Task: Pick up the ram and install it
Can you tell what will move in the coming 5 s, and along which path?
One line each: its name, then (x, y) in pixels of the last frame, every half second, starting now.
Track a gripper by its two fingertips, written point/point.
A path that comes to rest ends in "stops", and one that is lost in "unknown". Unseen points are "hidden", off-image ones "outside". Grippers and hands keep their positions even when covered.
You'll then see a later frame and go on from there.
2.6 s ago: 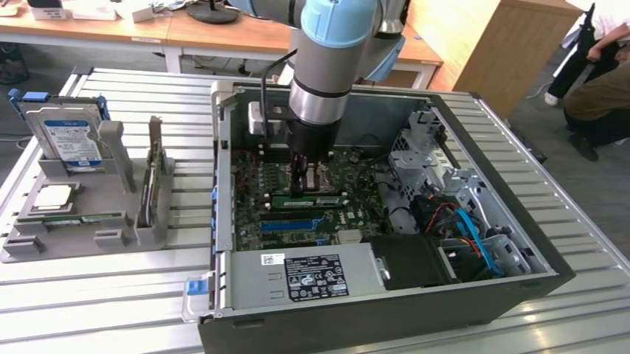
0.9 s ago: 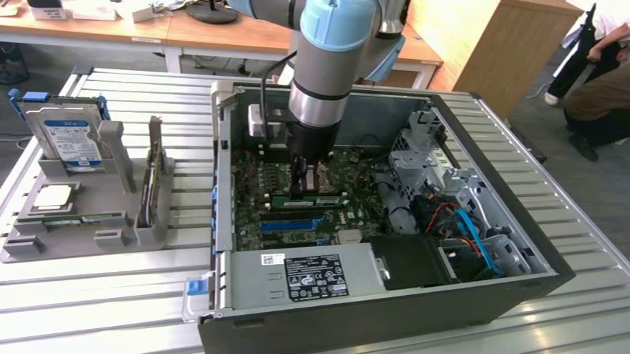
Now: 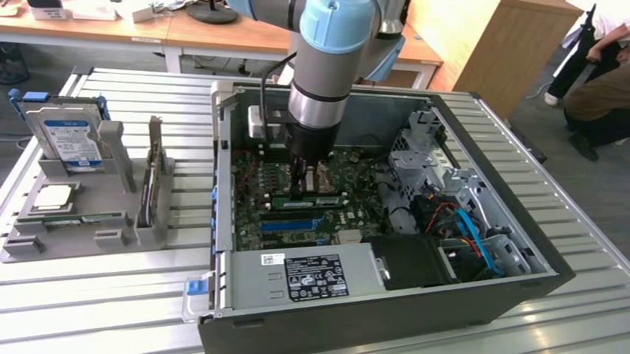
black robot gripper: (296, 200)/(296, 197) (296, 200)/(296, 197) (296, 201)/(296, 198) (296, 201)/(296, 198) (297, 196)/(297, 193) (298, 192)/(298, 189) (298, 189)/(298, 186) (298, 188)/(298, 185) (299, 188)/(299, 185) (302, 188)/(302, 185) (307, 188)/(307, 185)

